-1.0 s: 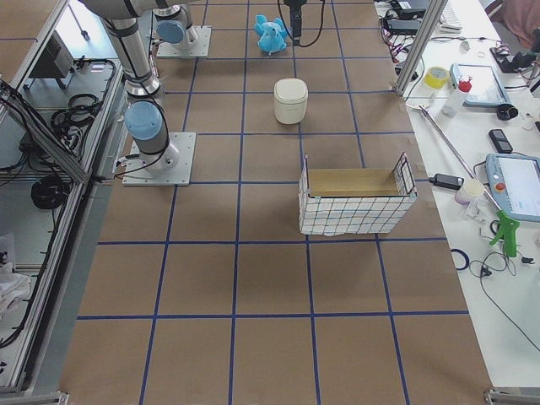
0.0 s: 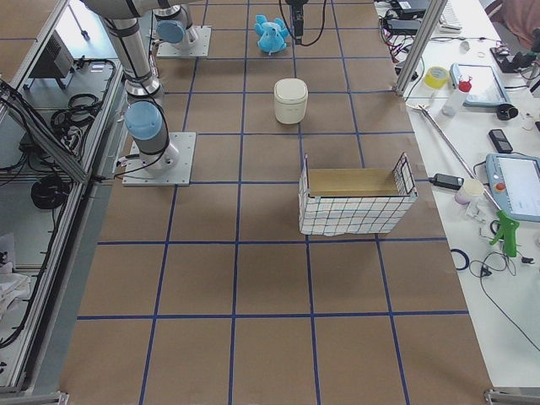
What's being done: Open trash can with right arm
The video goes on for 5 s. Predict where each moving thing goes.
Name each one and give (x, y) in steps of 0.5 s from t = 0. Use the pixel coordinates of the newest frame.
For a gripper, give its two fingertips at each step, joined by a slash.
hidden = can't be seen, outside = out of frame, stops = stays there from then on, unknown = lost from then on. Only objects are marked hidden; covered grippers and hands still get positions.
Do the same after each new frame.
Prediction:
cream trash can lid: (291, 89) (291, 89) (291, 89) (291, 89) (291, 89) (291, 89) (291, 87) (290, 80) (289, 73) stops
robot gripper: (297, 44)/(300, 44) (296, 50)/(298, 50) (292, 71)/(295, 71) (290, 86)/(293, 86) (291, 87)/(293, 87) (291, 88)/(293, 88) (291, 89)/(294, 89) (295, 80)/(297, 80) (299, 71)/(301, 71) (300, 55)/(302, 55) (300, 40)/(303, 40)

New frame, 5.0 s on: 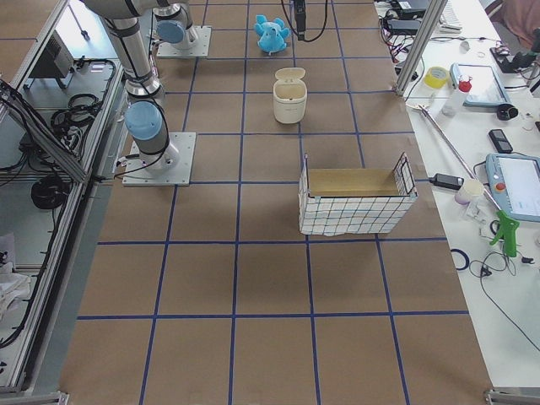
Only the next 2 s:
robot gripper: (300, 40)/(303, 40) (300, 40)/(303, 40) (299, 42)/(301, 42) (294, 49)/(297, 49) (292, 53)/(294, 53)

